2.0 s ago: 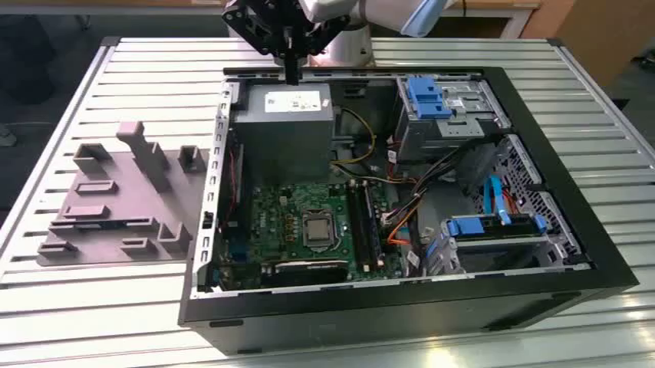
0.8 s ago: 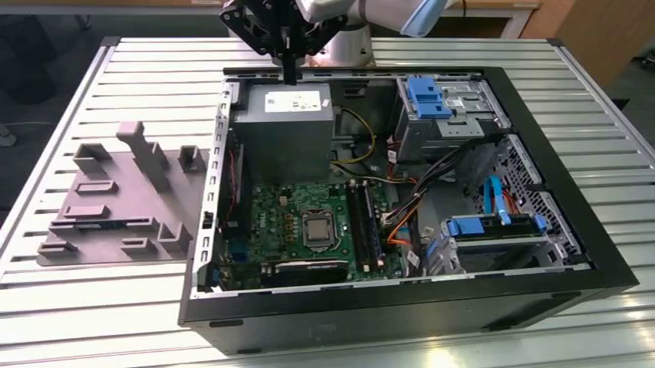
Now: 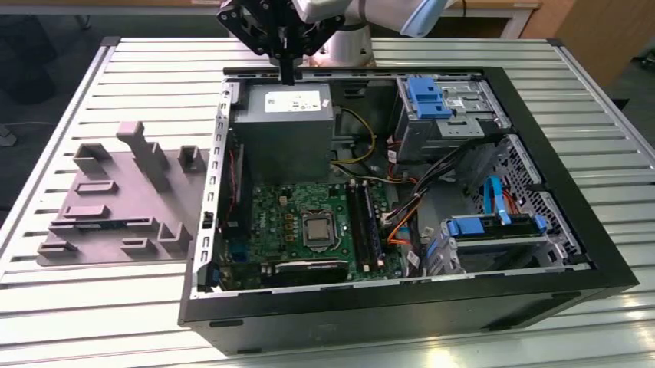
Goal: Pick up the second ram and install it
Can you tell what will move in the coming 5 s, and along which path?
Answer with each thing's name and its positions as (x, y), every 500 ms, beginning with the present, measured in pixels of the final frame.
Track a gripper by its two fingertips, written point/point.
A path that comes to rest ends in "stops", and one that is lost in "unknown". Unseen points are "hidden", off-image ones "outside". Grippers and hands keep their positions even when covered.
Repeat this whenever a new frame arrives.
gripper: (289, 95)/(288, 95) (288, 95)/(287, 95) (286, 95)/(285, 95) (281, 96)/(281, 96) (276, 96)/(276, 96) (271, 96)/(271, 96) (266, 97)/(266, 97) (260, 98)/(260, 98) (254, 98)/(254, 98) (250, 99)/(249, 99) (245, 99)/(244, 99)

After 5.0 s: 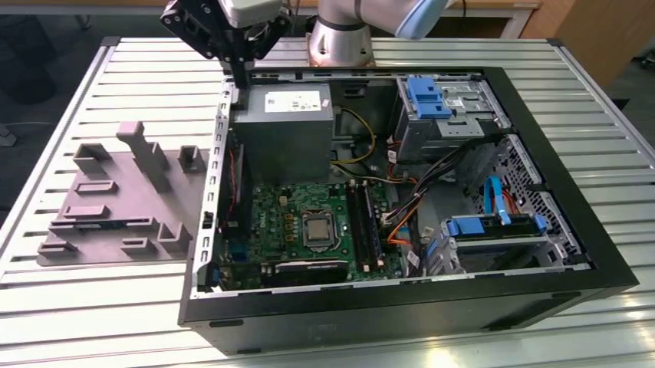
gripper: (245, 99)/(244, 99) (240, 100)/(239, 100) (236, 100)/(235, 100) (232, 101)/(232, 101) (226, 101)/(225, 101) (219, 102)/(218, 102) (212, 102)/(211, 102) (204, 103)/(204, 103) (197, 103)/(197, 103) (189, 104)/(189, 104) (181, 104)/(181, 104)

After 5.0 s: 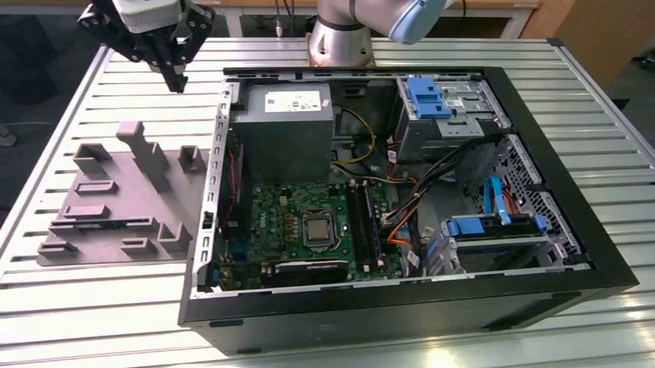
gripper: (181, 104)/(181, 104) (173, 105)/(173, 105) (165, 105)/(164, 105) (156, 106)/(155, 106) (148, 107)/(148, 107) (139, 112)/(139, 112) (131, 117)/(130, 117) (122, 123)/(122, 123) (111, 125)/(110, 125) (97, 126)/(97, 126) (84, 127)/(83, 127)

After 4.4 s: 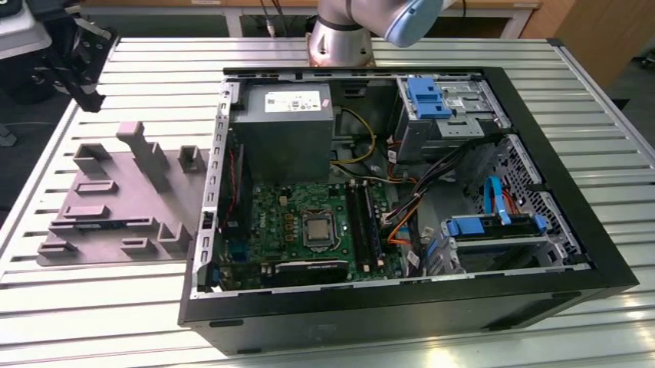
gripper: (100, 125)/(99, 125) (87, 126)/(86, 126) (74, 127)/(74, 127) (61, 128)/(61, 128) (44, 131)/(44, 131) (37, 132)/(36, 132) stops

